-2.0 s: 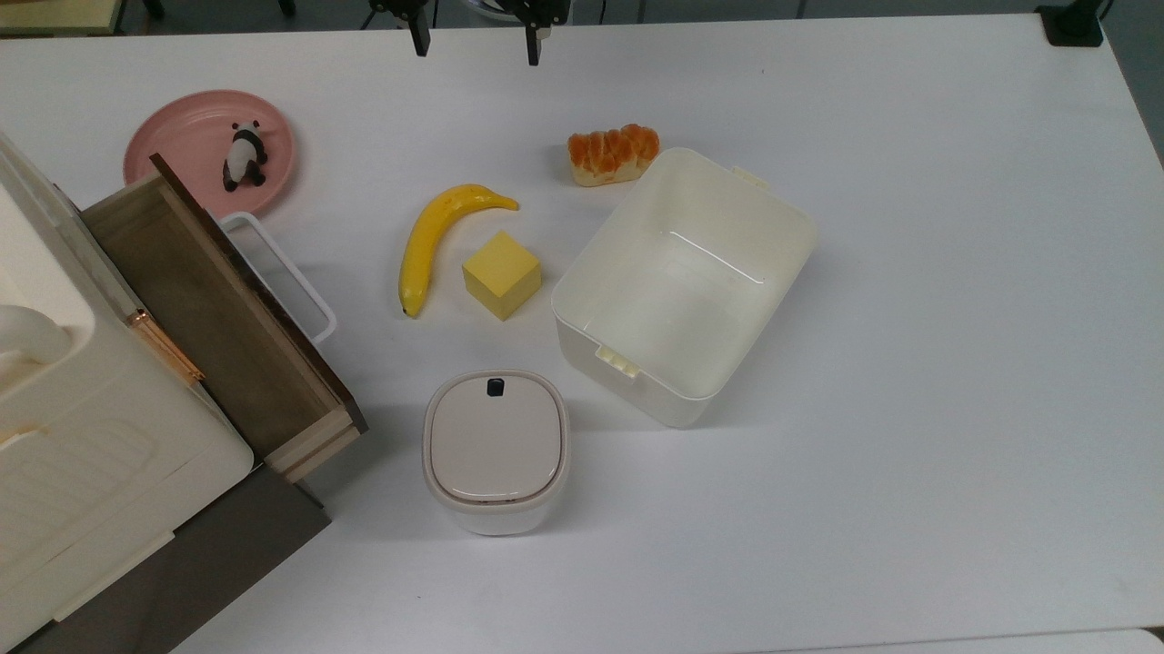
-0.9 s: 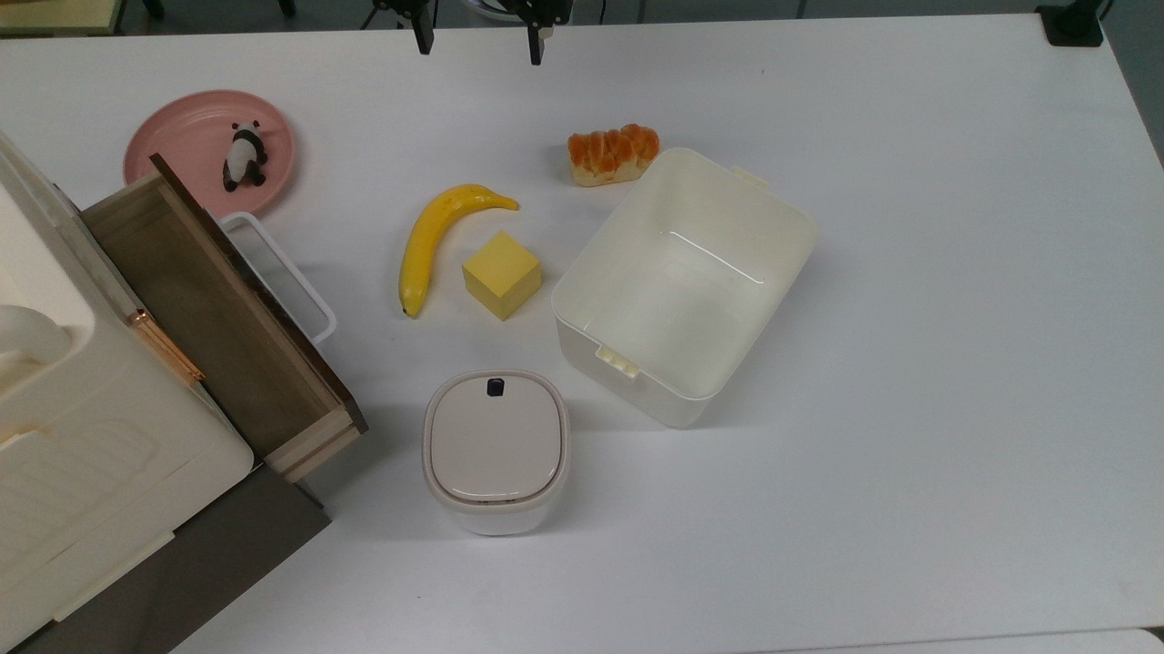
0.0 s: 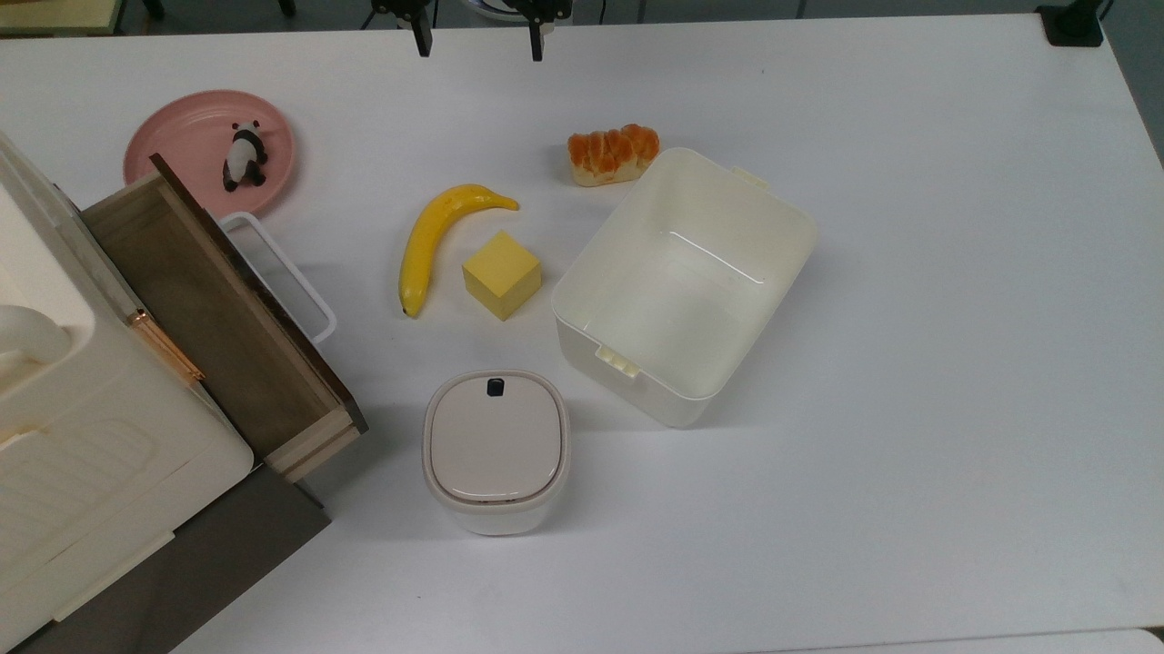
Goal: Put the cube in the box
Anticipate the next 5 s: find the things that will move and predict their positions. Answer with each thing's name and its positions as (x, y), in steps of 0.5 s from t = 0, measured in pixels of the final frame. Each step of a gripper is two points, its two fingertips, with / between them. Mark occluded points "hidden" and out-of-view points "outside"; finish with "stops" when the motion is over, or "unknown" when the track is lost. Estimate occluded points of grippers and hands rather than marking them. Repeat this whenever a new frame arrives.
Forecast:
gripper: (431, 49)/(532, 53) (422, 50)/(524, 36) (406, 56)/(492, 13) (418, 87)/(486, 31) (415, 123)/(484, 72) (434, 179)/(502, 132) (446, 232)/(506, 182) (468, 268)/(524, 219) (477, 280)/(529, 230) (477, 287)/(529, 238) (473, 292)/(522, 242)

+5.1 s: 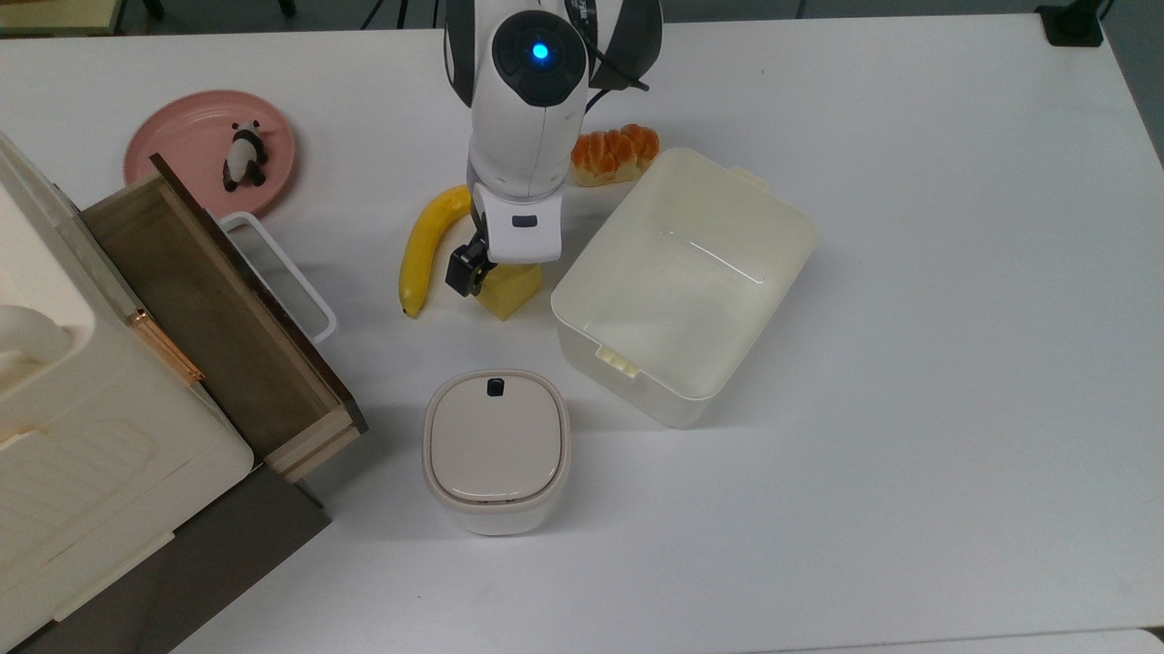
yellow cube: (502, 274) (504, 278) (502, 279) (497, 246) (577, 229) (658, 241) (667, 310) (693, 323) stops
gripper: (472, 292)/(522, 243) (476, 290)/(507, 259) (471, 286)/(503, 255) (462, 247)/(499, 218) (540, 231)/(575, 201) (647, 213)/(674, 183) (648, 213)/(694, 164) (642, 209)/(693, 161) (521, 121)/(612, 102) (467, 62)/(566, 67) (433, 56)/(530, 65)

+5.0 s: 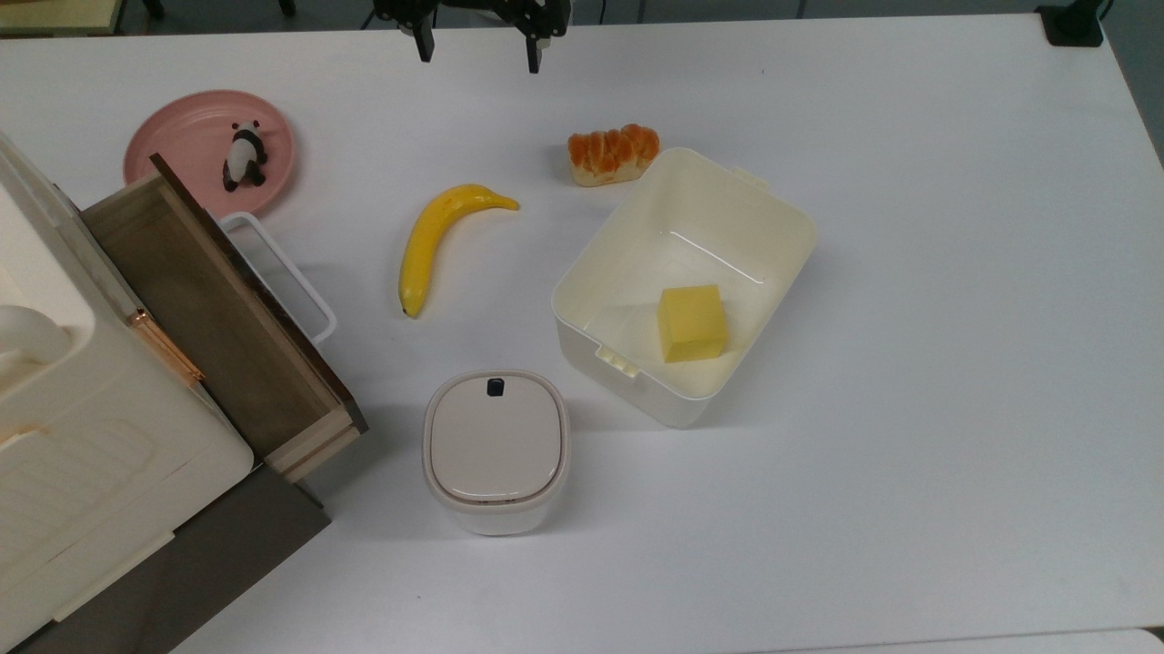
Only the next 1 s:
gripper: (433, 56)/(530, 66) (444, 54)/(541, 64) (458, 54)/(556, 63)

